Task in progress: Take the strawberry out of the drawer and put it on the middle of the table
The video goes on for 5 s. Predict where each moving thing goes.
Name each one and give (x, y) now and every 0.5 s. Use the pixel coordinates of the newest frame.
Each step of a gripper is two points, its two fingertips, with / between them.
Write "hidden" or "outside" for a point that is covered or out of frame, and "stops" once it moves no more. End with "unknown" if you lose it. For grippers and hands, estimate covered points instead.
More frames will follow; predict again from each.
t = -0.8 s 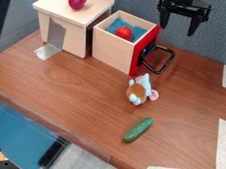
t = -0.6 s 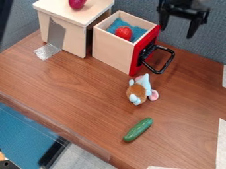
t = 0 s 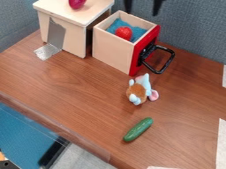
red strawberry: (124, 35) (124, 35) (124, 35) (126, 37) (128, 37) (131, 30) (116, 26) (94, 45) (75, 66) (66, 77) (65, 83)
black robot gripper: (128, 13)/(155, 15) (116, 16)/(141, 18) (115, 26)/(138, 31) (117, 34)/(137, 39) (119, 34)/(138, 38) (121, 26)/(141, 30) (106, 22)/(127, 26) (85, 40)/(106, 46) (67, 60)/(87, 66) (58, 71)/(78, 77) (55, 75)/(77, 82)

